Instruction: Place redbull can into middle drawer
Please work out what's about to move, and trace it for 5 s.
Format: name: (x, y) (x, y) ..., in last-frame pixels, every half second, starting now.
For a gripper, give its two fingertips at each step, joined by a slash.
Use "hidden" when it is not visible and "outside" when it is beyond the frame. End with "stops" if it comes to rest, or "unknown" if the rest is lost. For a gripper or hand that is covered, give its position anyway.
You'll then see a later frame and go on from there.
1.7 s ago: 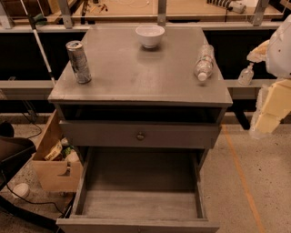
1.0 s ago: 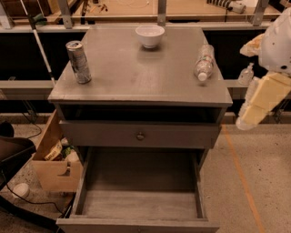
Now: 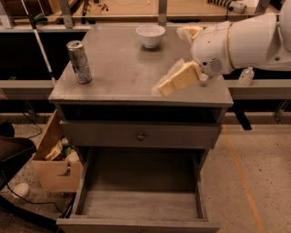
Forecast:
robot gripper with yellow fingers: (155, 92)/(178, 31) (135, 83)/(168, 25) (123, 77)/(160, 23) (108, 71)/(150, 26) (88, 67)/(132, 33) (73, 65)/(115, 37) (63, 65)/(102, 40) (57, 63)/(87, 43) (60, 58)/(79, 45) (61, 57)/(76, 46) (66, 52)/(81, 42)

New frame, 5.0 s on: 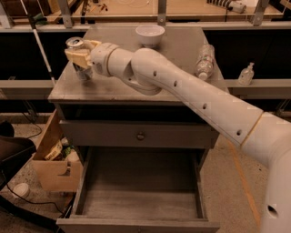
silver Red Bull can: (80, 59) (96, 64) (107, 89) (121, 122) (148, 152) (152, 154) (156, 155) (155, 162) (147, 177) (134, 182) (127, 185)
robot gripper with yellow fingers: (66, 52)/(81, 42) (82, 58)/(99, 46) (92, 84)/(109, 70) (106, 119)/(123, 103) (135, 151)/(151, 136) (140, 152)/(155, 138) (146, 153)/(159, 140) (146, 161)/(158, 149) (138, 177)/(149, 164) (126, 182)/(136, 169) (119, 185)/(128, 172)

